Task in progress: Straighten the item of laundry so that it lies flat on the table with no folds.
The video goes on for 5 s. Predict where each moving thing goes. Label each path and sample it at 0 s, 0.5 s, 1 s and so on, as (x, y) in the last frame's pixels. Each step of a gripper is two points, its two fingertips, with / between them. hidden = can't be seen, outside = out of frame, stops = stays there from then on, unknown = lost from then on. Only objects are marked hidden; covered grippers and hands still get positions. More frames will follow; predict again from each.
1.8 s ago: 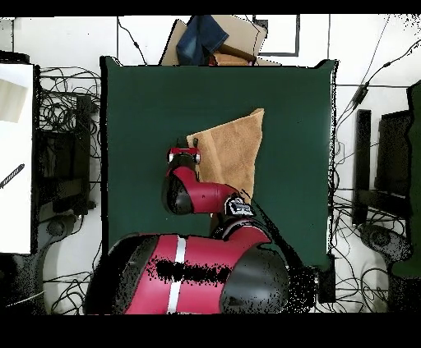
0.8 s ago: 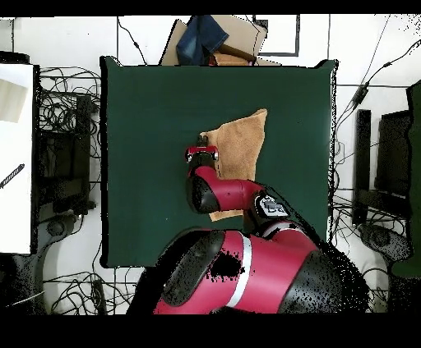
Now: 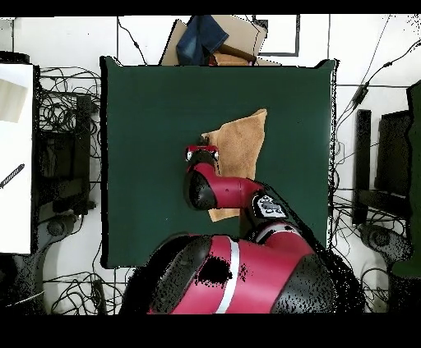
orange towel: (232, 164) (230, 165) (231, 164) (232, 164) (231, 163) (230, 161) (228, 159) (225, 159) stops
gripper: (202, 138)/(202, 138) (197, 141)/(197, 141) (203, 138)/(203, 138) (209, 136)/(209, 136) (209, 137)/(209, 137) (207, 134)/(207, 134) (209, 132)/(209, 132) (208, 139)/(208, 139) (209, 134)/(209, 134) (211, 125)/(211, 125) (203, 119)/(203, 119)

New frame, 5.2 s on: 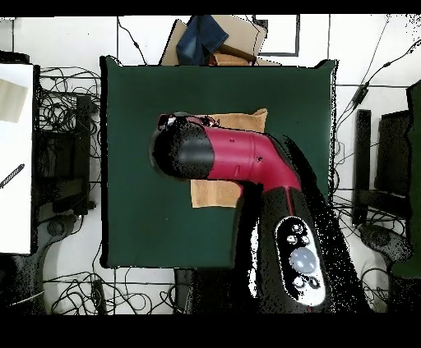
gripper: (192, 119)/(192, 119) (168, 127)/(168, 127) (176, 131)/(176, 131) (184, 131)/(184, 131) (184, 132)/(184, 132) (189, 136)/(189, 136) (203, 138)/(203, 138) (199, 136)/(199, 136) (189, 129)/(189, 129) (192, 135)/(192, 135) (194, 140)/(194, 140)

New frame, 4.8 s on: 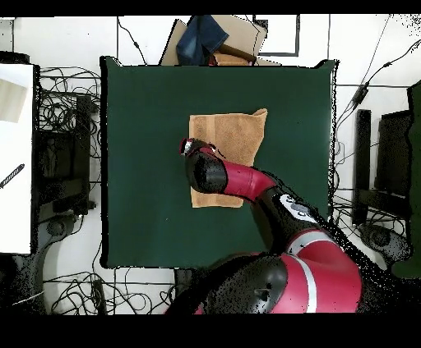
gripper: (194, 139)/(194, 139) (191, 141)/(191, 141) (185, 141)/(185, 141) (187, 143)/(187, 143) (193, 143)/(193, 143) (198, 142)/(198, 142) (194, 155)/(194, 155) (190, 158)/(190, 158) (187, 157)/(187, 157) (193, 150)/(193, 150) (201, 146)/(201, 146)

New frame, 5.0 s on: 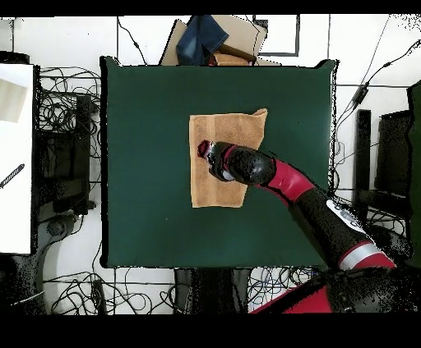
orange towel: (222, 157) (222, 157) (221, 157) (219, 155) (213, 152) (203, 146) stops
gripper: (201, 146)/(201, 146) (202, 151)/(202, 151) (197, 154)/(197, 154) (195, 152)/(195, 152) (184, 143)/(184, 143) (159, 140)/(159, 140) (145, 154)/(145, 154) (155, 157)/(155, 157) (176, 155)/(176, 155) stops

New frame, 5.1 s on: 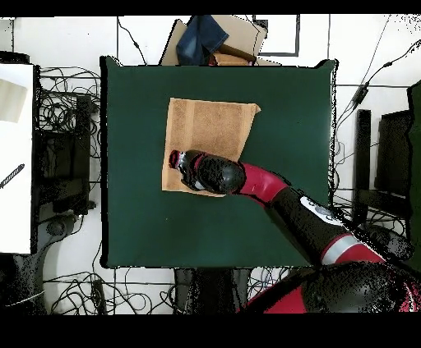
orange towel: (203, 146) (203, 146) (203, 146) (203, 146) (203, 146) (203, 145) (199, 144) (193, 144) stops
gripper: (174, 155)/(174, 155) (169, 162)/(169, 162) (165, 167)/(165, 167) (165, 166)/(165, 166) (166, 164)/(166, 164) (164, 162)/(164, 162) (156, 157)/(156, 157) (150, 154)/(150, 154) (150, 154)/(150, 154) (149, 150)/(149, 150) (158, 142)/(158, 142)

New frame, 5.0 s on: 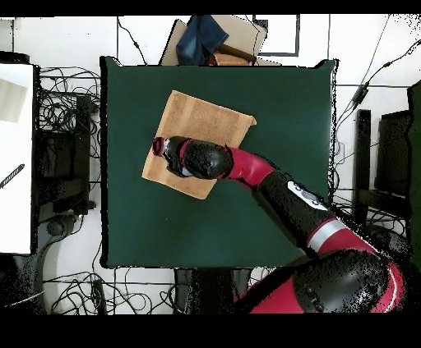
orange towel: (193, 144) (193, 144) (193, 144) (194, 143) (195, 141) (196, 138) stops
gripper: (158, 142)/(158, 142) (160, 139)/(160, 139) (165, 137)/(165, 137) (184, 133)/(184, 133) (184, 130)/(184, 130) (187, 125)/(187, 125) (194, 124)/(194, 124) (213, 124)/(213, 124) (214, 130)/(214, 130) (199, 134)/(199, 134) (199, 137)/(199, 137)

